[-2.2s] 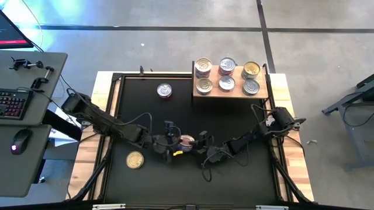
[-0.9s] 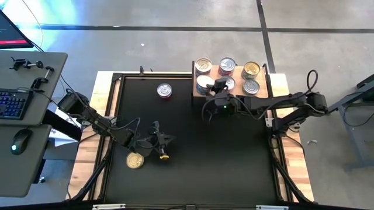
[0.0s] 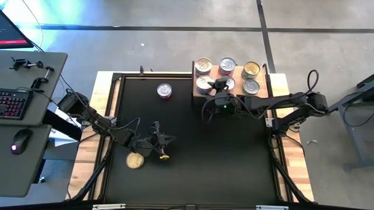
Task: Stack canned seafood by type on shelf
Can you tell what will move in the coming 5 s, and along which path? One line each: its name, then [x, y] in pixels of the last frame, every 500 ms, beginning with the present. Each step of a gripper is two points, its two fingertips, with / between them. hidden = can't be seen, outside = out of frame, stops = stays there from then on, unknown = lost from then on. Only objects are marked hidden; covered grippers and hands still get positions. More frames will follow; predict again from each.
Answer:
silver can with pink label: [165, 92] [165, 92] [165, 92] [165, 92] [165, 92] [165, 92] [165, 89] [171, 100] [180, 128] [188, 139] [201, 142]
left gripper: [176, 137]/[175, 138] [176, 137]/[175, 138] [174, 137]/[173, 138] [163, 136]/[162, 139] [159, 112]/[164, 120] [161, 88]/[170, 97] [161, 85]/[169, 96] [169, 94]/[175, 106] [181, 122]/[181, 134] [185, 134]/[185, 142] [182, 134]/[182, 136]
right gripper: [207, 82]/[205, 94] [207, 82]/[206, 96] [211, 94]/[207, 108] [211, 122]/[210, 135] [211, 134]/[210, 147] [210, 134]/[210, 147] [210, 134]/[210, 146] [208, 138]/[206, 154] [188, 134]/[190, 147] [185, 136]/[188, 147] [201, 139]/[203, 149]

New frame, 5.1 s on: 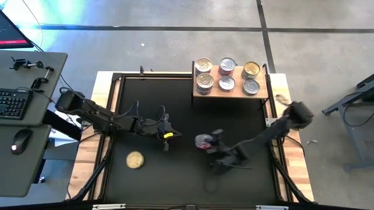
silver can with pink label: [204, 142] [225, 92] [227, 85] [227, 84] stops
gold can with green label: [135, 160] [135, 160] [135, 160] [135, 160] [135, 160] [135, 160] [139, 159] [149, 155] [155, 151] [158, 149] [169, 148]
left gripper: [181, 134]/[181, 135] [182, 135]/[182, 136] [183, 135]/[183, 137] [183, 135]/[183, 137] [183, 135]/[183, 137] [182, 138]/[182, 139] [163, 146]/[163, 153] [154, 147]/[156, 159] [154, 144]/[159, 157] [154, 143]/[162, 155] [167, 142]/[172, 154]
right gripper: [204, 139]/[206, 150] [227, 92]/[222, 101] [229, 81]/[223, 92] [230, 79]/[222, 92] [232, 78]/[222, 93] [232, 87]/[222, 100] [210, 126]/[208, 142] [203, 133]/[200, 148] [201, 132]/[197, 146] [201, 133]/[196, 146] [196, 137]/[194, 152]

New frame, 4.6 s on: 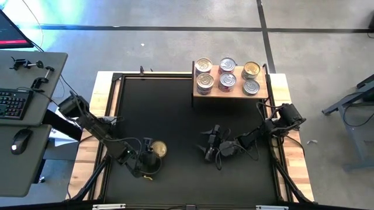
gold can with green label: [158, 149] [172, 148] [180, 152] [180, 155] [182, 154] [183, 149] [183, 144] [198, 135] [216, 124] [233, 105] [249, 86]
left gripper: [154, 143]/[163, 155] [171, 143]/[174, 154] [182, 147]/[179, 158] [182, 148]/[178, 161] [183, 147]/[181, 160] [184, 143]/[182, 155] [184, 139]/[182, 150] [182, 139]/[181, 146] [179, 139]/[178, 143] stops
right gripper: [200, 133]/[196, 146] [194, 138]/[193, 152] [189, 141]/[189, 153] [189, 144]/[189, 155] [188, 146]/[189, 158] [186, 143]/[188, 155] [184, 139]/[186, 151] [199, 130]/[199, 141] [218, 121]/[215, 131] [236, 102]/[230, 112] [252, 82]/[244, 91]

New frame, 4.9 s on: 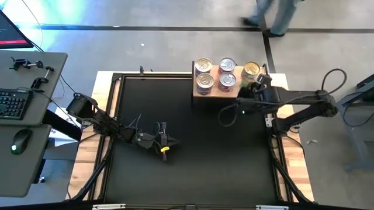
right gripper: [251, 81]/[244, 91] [255, 83]/[246, 93] [256, 83]/[246, 92] [257, 83]/[246, 92] [258, 83]/[245, 91] [257, 83]/[244, 93] [258, 84]/[245, 93] [258, 84]/[245, 93] [259, 83]/[245, 92] [257, 71]/[242, 79] [257, 69]/[241, 78]

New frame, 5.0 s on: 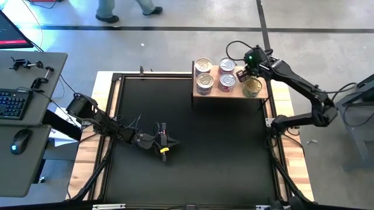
right gripper: [257, 69]/[241, 78] [255, 71]/[241, 80] [259, 85]/[247, 94] [258, 83]/[245, 93] [258, 83]/[245, 93] [256, 81]/[240, 91] [239, 79]/[227, 91] [236, 74]/[223, 85] [236, 65]/[222, 75] [232, 64]/[222, 75] [212, 63]/[212, 79]

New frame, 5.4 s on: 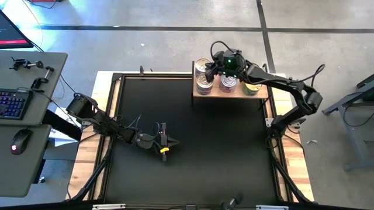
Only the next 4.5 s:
left gripper: [179, 141]/[179, 143] [179, 141]/[179, 143] [179, 141]/[179, 143] [179, 141]/[179, 143] [180, 141]/[180, 143] [180, 142]/[180, 143] [180, 142]/[180, 144] [180, 142]/[180, 144] [181, 141]/[181, 142] [173, 128]/[173, 129]
right gripper: [207, 64]/[207, 79] [209, 65]/[208, 79] [207, 73]/[207, 90] [209, 77]/[208, 93] [209, 77]/[208, 93] [210, 76]/[209, 93] [227, 88]/[229, 104] [237, 109]/[241, 119] [235, 129]/[235, 130] [236, 133]/[237, 135]

